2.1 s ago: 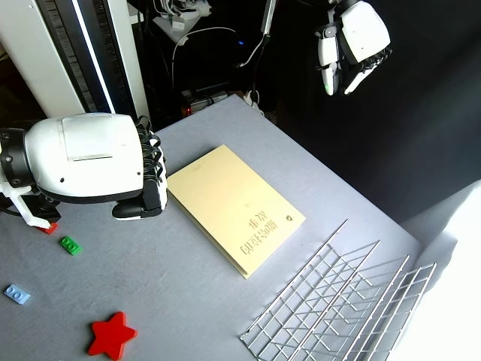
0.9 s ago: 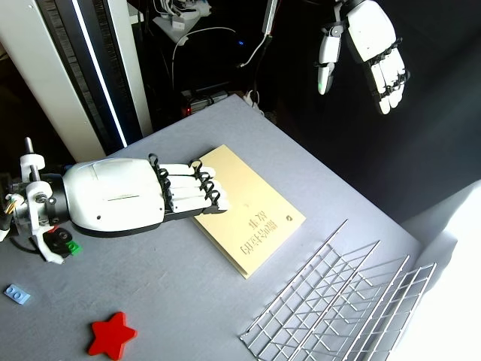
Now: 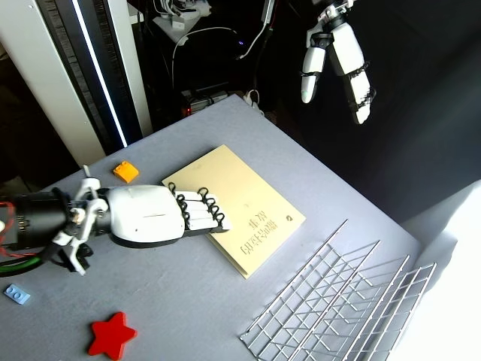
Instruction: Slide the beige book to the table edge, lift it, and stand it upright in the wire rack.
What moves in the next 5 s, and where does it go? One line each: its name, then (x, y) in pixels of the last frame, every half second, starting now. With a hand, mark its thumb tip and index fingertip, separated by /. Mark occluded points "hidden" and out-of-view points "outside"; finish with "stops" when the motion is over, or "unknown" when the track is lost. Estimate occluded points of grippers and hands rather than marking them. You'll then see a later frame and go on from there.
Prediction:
beige book: (234, 208) (234, 208) (234, 208) (234, 208) (234, 208) (235, 207) (243, 203) (254, 196) (263, 191) (270, 187) (277, 183)
left robot hand: (168, 197)/(213, 199) (178, 194)/(222, 198) (180, 199)/(224, 204) (123, 210)/(190, 211) (125, 209)/(186, 210) (141, 213)/(192, 216) (159, 208)/(205, 212) (179, 201)/(219, 205) (193, 196)/(230, 200) (205, 191)/(239, 197) (215, 186)/(248, 193)
right robot hand: (306, 102)/(359, 123) (309, 103)/(364, 123) (311, 103)/(366, 123) (311, 104)/(366, 124) (308, 113)/(362, 133) (306, 114)/(358, 135) (308, 113)/(360, 133) (311, 113)/(363, 132) (315, 112)/(367, 130) stops

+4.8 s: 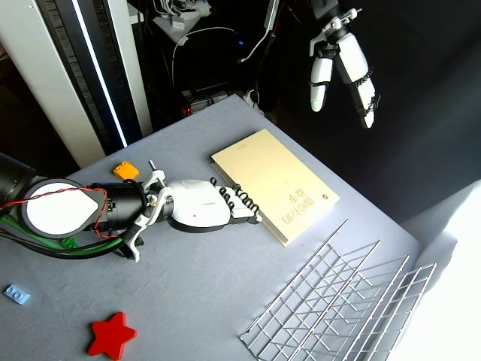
beige book: (274, 184) (282, 179) (288, 176) (293, 173) (297, 171) (301, 169) (303, 168) (304, 167) stops
left robot hand: (211, 188)/(245, 195) (222, 182)/(255, 189) (230, 178)/(261, 186) (237, 173)/(266, 182) (242, 169)/(270, 177) (247, 165)/(274, 174) (253, 168)/(279, 177) (257, 170)/(283, 180) (260, 168)/(286, 178) (262, 167)/(288, 177) (259, 171)/(287, 180)
right robot hand: (316, 111)/(368, 128) (318, 110)/(371, 126) (320, 110)/(372, 125) (321, 110)/(374, 124) (321, 110)/(374, 124) (323, 109)/(374, 124) stops

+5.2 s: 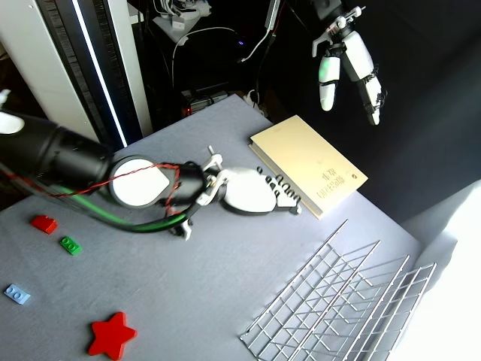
left robot hand: (256, 175)/(286, 185) (196, 191)/(253, 203) (161, 179)/(232, 191) (145, 167)/(221, 178) (145, 166)/(222, 176) (145, 165)/(222, 174) (145, 164)/(222, 172) (145, 164)/(223, 171) (146, 164)/(224, 170) stops
right robot hand: (326, 110)/(376, 124) (331, 115)/(373, 130) (333, 123)/(370, 139) (333, 132)/(366, 148) (332, 140)/(363, 156) (332, 148)/(360, 164) (331, 154)/(357, 169) (329, 158)/(353, 168) (326, 160)/(349, 168) stops

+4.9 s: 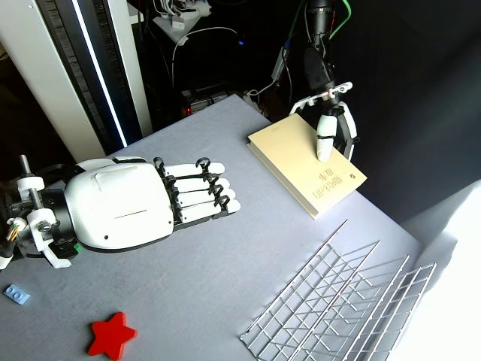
beige book: (306, 164) (319, 162) (331, 159) (345, 160) (367, 162) (404, 161) (436, 147) (448, 145) (449, 152) (445, 167) (440, 182)
right robot hand: (323, 161)/(346, 167) (335, 157)/(360, 162) (347, 152)/(374, 157) (358, 151)/(391, 154) (375, 146)/(415, 148) (406, 135)/(458, 127) (442, 112)/(479, 96) (457, 102)/(479, 87) (456, 102)/(479, 93) (447, 115)/(479, 106) (441, 132)/(479, 123)

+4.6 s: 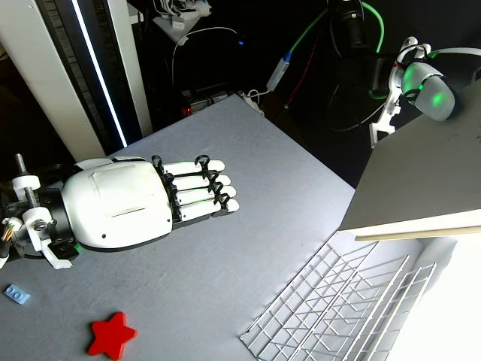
beige book: (444, 171) (439, 184) (429, 197) (420, 206) (421, 210) (422, 215) (426, 220) (421, 223) (414, 227) (411, 229) (407, 233)
left robot hand: (145, 161)/(225, 165) (146, 162)/(225, 166) (147, 164)/(225, 168) (147, 163)/(226, 168) (148, 162)/(229, 164) (149, 160)/(231, 160) (149, 159)/(229, 162) (150, 159)/(228, 163) (151, 158)/(230, 162) (152, 158)/(232, 160) (154, 156)/(233, 159)
right robot hand: (445, 118)/(479, 109) (440, 135)/(479, 126) (429, 150)/(478, 141) (418, 160)/(473, 150) (418, 166)/(472, 156) (419, 172)/(471, 162) (424, 177)/(476, 167) (418, 180)/(470, 170) (412, 186)/(463, 175) (409, 189)/(459, 179) (405, 193)/(454, 182)

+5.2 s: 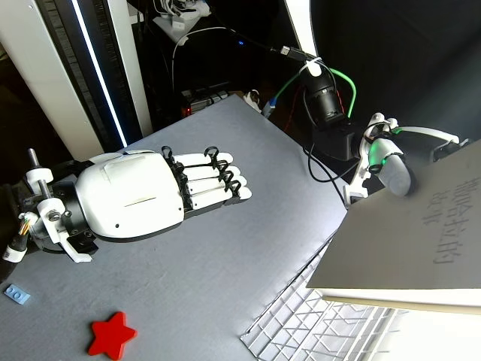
beige book: (405, 235) (402, 234) (401, 232) (406, 230) (406, 231) (406, 232) (407, 232) (404, 235) (404, 236) (404, 240) (399, 252)
left robot hand: (154, 156)/(232, 158) (156, 152)/(233, 156) (158, 148)/(234, 153) (160, 146)/(237, 149) (162, 146)/(239, 147) (164, 145)/(240, 144) (166, 144)/(241, 142) (166, 143)/(241, 142) (167, 142)/(241, 139) (168, 140)/(242, 137) (168, 139)/(243, 135)
right robot hand: (403, 195)/(452, 184) (400, 195)/(449, 185) (398, 196)/(446, 186) (403, 192)/(451, 183) (402, 193)/(451, 184) (403, 194)/(452, 184) (406, 195)/(453, 185) (402, 199)/(450, 189) (402, 199)/(451, 189) (403, 202)/(452, 192) (407, 203)/(465, 187)

